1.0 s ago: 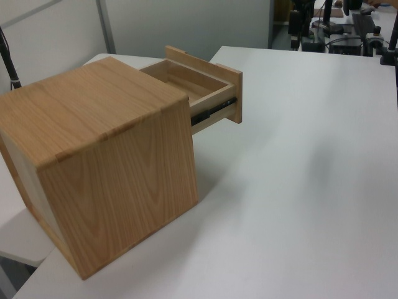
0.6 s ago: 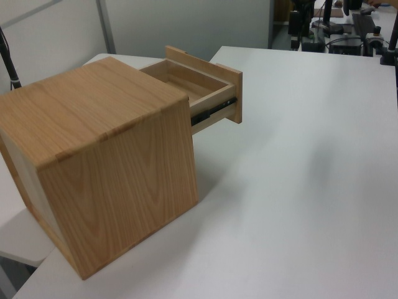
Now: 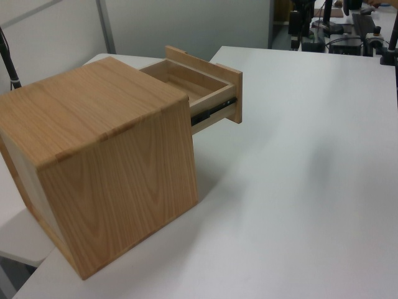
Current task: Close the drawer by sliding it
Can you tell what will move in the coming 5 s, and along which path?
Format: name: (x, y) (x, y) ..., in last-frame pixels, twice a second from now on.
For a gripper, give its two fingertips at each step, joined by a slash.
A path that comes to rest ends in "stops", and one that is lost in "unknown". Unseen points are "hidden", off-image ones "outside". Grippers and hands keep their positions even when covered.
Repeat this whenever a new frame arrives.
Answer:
wooden drawer: (185, 92) (185, 92) (185, 92) (185, 92) (185, 92) (184, 92) (171, 98) (159, 103) hidden hidden hidden
gripper: (304, 37)/(295, 48) (301, 45)/(298, 49) (293, 54)/(293, 54) (269, 63)/(269, 63) (243, 69)/(243, 69) (227, 79)/(227, 79) (209, 84)/(209, 84) (191, 96)/(191, 96) (176, 105)/(176, 105) (179, 101)/(179, 101) (238, 79)/(238, 79)

